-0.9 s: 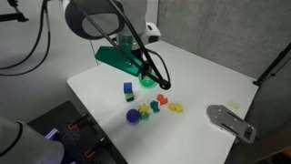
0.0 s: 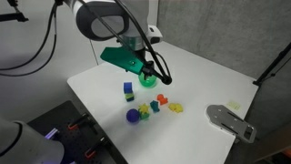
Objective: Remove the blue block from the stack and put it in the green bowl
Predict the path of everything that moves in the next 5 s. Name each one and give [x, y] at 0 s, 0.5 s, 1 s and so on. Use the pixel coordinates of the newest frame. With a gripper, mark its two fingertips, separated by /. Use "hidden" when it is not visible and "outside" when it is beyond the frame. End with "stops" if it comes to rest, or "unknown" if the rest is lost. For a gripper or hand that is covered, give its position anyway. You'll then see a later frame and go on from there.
blue block: [128, 88] [128, 88] [128, 88] [128, 88] [128, 88] [128, 88] [128, 88] [129, 85] [132, 74] [137, 68] [143, 68]
gripper: [144, 79]/[128, 72] [146, 86]/[132, 78] [139, 87]/[128, 79] [133, 85]/[126, 77] [131, 85]/[126, 77] [129, 88]/[126, 80] [130, 90]/[127, 82] [129, 88]/[128, 83] [132, 77]/[130, 73] [139, 70]/[136, 67] [146, 68]/[142, 65]

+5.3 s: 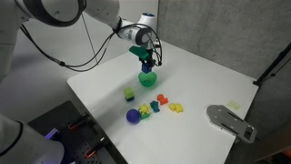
blue block: [146, 68] [146, 72] [146, 76] [147, 79] [147, 83] [147, 85] stops
green bowl: [147, 79] [147, 79] [147, 79] [147, 80] [147, 83] stops
gripper: [149, 70]/[144, 67] [150, 72]/[146, 70] [149, 76]/[144, 74] [149, 81]/[145, 79] [150, 87]/[145, 84] [150, 89]/[145, 86] [150, 87]/[146, 85] [152, 86]/[144, 82] [155, 77]/[146, 73] [156, 72]/[146, 67] [151, 71]/[139, 65]

